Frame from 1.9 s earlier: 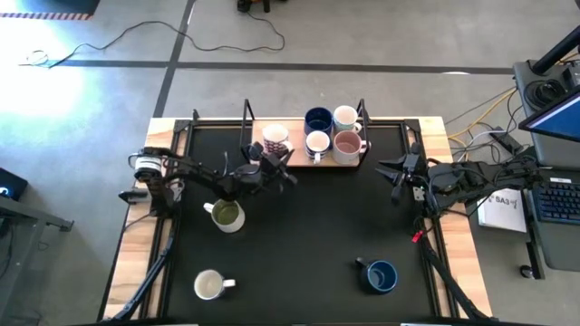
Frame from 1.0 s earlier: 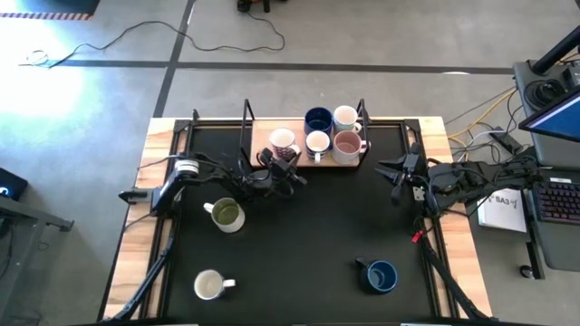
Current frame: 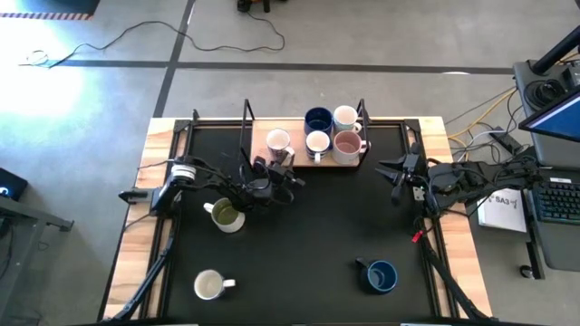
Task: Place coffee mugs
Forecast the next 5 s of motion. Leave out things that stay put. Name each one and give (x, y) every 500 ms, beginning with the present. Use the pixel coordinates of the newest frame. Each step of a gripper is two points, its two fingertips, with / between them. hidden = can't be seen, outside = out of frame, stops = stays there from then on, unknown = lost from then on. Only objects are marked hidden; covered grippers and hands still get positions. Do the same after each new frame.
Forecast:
left gripper: (285, 154)/(294, 156) (283, 160)/(292, 162) (298, 176)/(307, 178) (300, 180)/(311, 185) (284, 168)/(298, 170) (272, 153)/(287, 154) (271, 146)/(286, 147) stops

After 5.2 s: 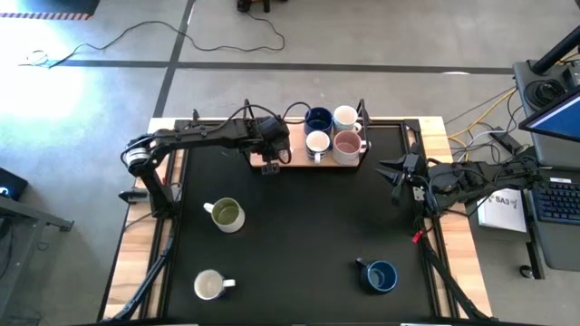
white mug with red pattern: (278, 144) (277, 144) (277, 143) (276, 139) (274, 135) (272, 130) (270, 128) (269, 127) (268, 125) stops
left gripper: (274, 144)/(283, 145) (274, 142)/(282, 142) (275, 142)/(283, 143) (275, 138)/(283, 139) (274, 133)/(281, 133) (272, 129)/(279, 128) (270, 126)/(278, 125) (270, 125)/(277, 124) (270, 123)/(277, 122) stops

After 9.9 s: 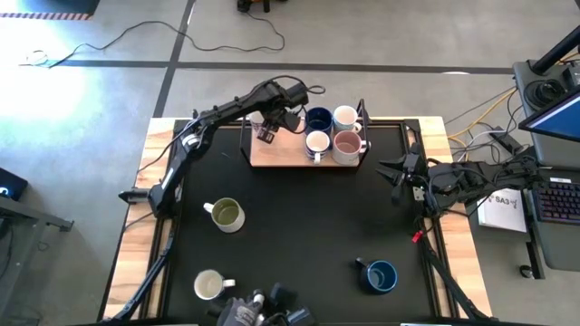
white mug with green interior: (227, 216) (227, 216) (227, 216) (227, 216) (227, 216) (227, 216) (227, 216) (227, 216) (230, 213) (250, 214) hidden
left gripper: (266, 117)/(274, 120) (267, 117)/(277, 120) (275, 126)/(286, 130) (282, 146)/(297, 149) (280, 182)/(296, 186) (258, 208)/(273, 216) (233, 216)/(246, 225) (232, 218)/(242, 226) (237, 218)/(241, 222) (256, 216)/(261, 219) (265, 199)/(270, 201)

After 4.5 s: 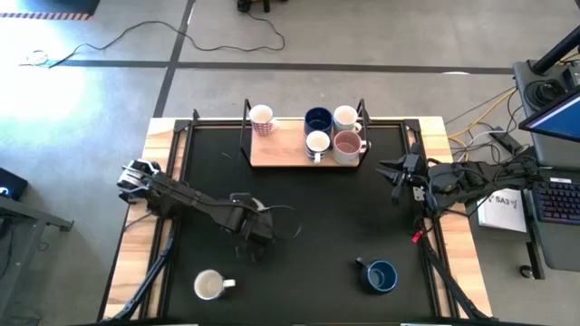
white mug with green interior: (250, 214) hidden hidden hidden hidden (265, 146) (262, 145) stops
left gripper: (256, 216)/(261, 219) (265, 199)/(270, 201) (273, 181)/(278, 182) (279, 164)/(285, 165) (276, 154)/(282, 154) (273, 145)/(279, 146) (271, 144)/(276, 145) stops

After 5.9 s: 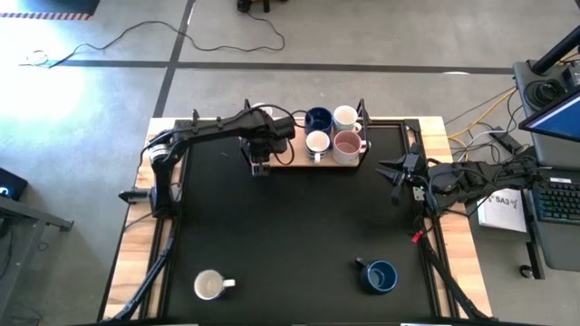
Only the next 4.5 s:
plain white mug: (211, 284) (211, 284) (211, 284) (211, 284) (211, 284) (211, 284) (214, 281) (228, 268) (253, 239) (266, 212)
left gripper: (266, 141)/(279, 142) (264, 167)/(280, 168) (254, 215)/(269, 220) (229, 255)/(242, 265) (214, 274)/(224, 285) (211, 283)/(219, 294) (216, 285)/(221, 292) (232, 274)/(236, 279) (258, 245)/(263, 248) (272, 216)/(277, 219)

